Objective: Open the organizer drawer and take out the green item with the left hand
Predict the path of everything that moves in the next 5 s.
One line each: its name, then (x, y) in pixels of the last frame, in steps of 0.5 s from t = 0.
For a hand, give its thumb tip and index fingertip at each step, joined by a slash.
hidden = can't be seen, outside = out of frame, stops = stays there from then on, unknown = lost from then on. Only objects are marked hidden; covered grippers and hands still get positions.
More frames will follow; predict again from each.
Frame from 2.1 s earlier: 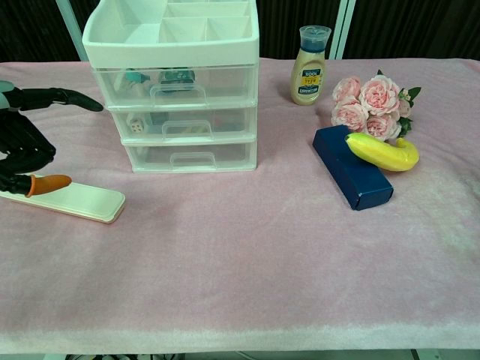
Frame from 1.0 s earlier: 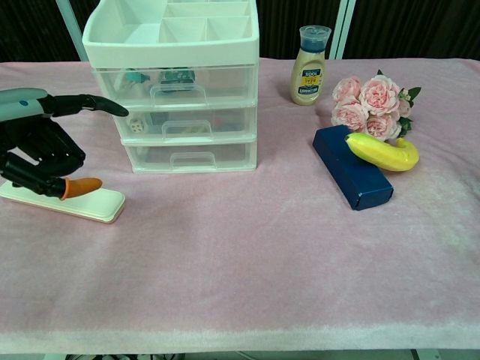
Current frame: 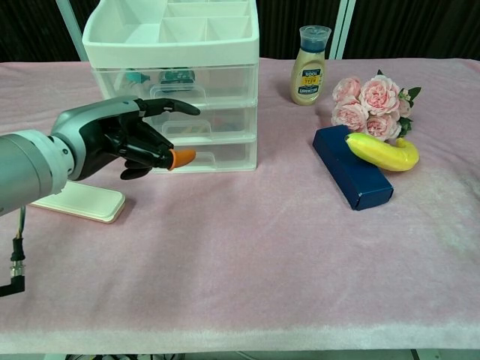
five-fingered robot hand with orange thumb: (196, 155)/(199, 112) (205, 141)/(206, 99) (199, 147)/(198, 103) (206, 145)/(203, 101) (213, 147)/(210, 103) (213, 152)/(212, 108) (202, 156)/(208, 109) (163, 137)/(182, 74) (118, 103)/(137, 55) (108, 109)/(127, 65) (103, 117)/(114, 88)

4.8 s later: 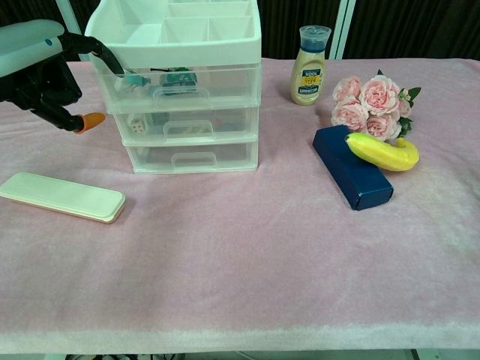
clear plastic drawer: (179, 87) (172, 98) (167, 106) (163, 116) (155, 120) (155, 120) (155, 120) (155, 120) (155, 120) (155, 120) (158, 122)
green toy tank: (178, 82) (172, 95) (168, 104) (164, 118) (158, 124) stops
teal binder clip: (136, 79) (127, 92) (124, 100) (117, 114) (112, 118) stops
five-fingered robot hand with orange thumb: (104, 116)/(122, 76) (101, 119)/(103, 106) (93, 132)/(96, 120) (82, 144)/(81, 134) (68, 142)/(83, 122) (65, 139)/(101, 61) (83, 105)/(130, 45) (101, 108)/(153, 64) (114, 126)/(169, 90) (126, 136)/(181, 104) (130, 141)/(184, 116)

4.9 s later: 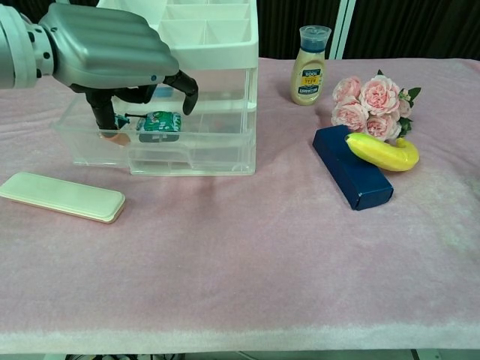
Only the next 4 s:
green toy tank: (159, 127) (151, 128) (151, 112) hidden hidden hidden (16, 172) (29, 181) (29, 181)
five-fingered robot hand with orange thumb: (130, 141)/(186, 114) (132, 141)/(176, 123) (134, 128)/(175, 106) outside outside outside (5, 184)/(36, 149) (13, 192)/(53, 142) outside

